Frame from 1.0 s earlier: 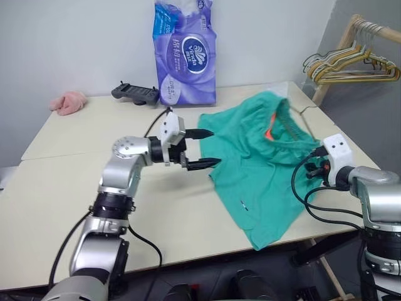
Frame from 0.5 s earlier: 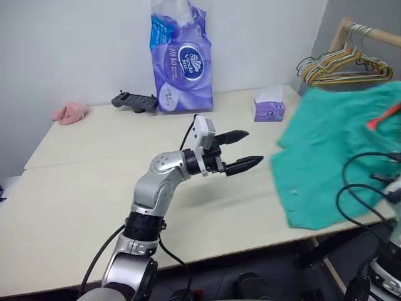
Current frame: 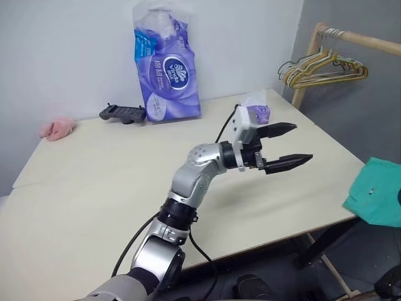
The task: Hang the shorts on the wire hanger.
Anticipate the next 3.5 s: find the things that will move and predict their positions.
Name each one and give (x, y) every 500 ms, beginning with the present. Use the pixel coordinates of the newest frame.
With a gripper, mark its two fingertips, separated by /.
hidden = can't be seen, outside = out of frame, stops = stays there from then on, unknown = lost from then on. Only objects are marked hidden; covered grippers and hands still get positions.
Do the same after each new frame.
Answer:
green shorts: (383, 190) (391, 194) (388, 193) (389, 196) (389, 198) (387, 208) (388, 218) (385, 218)
left gripper: (297, 126)/(313, 156) (305, 127)/(324, 156) (317, 108)/(342, 134) (328, 112)/(353, 141) (341, 112)/(366, 144) (347, 112)/(372, 145) (316, 113)/(342, 139) (247, 127)/(271, 139)
right gripper: outside outside outside outside outside outside (306, 161)/(336, 161) (288, 157)/(322, 157)

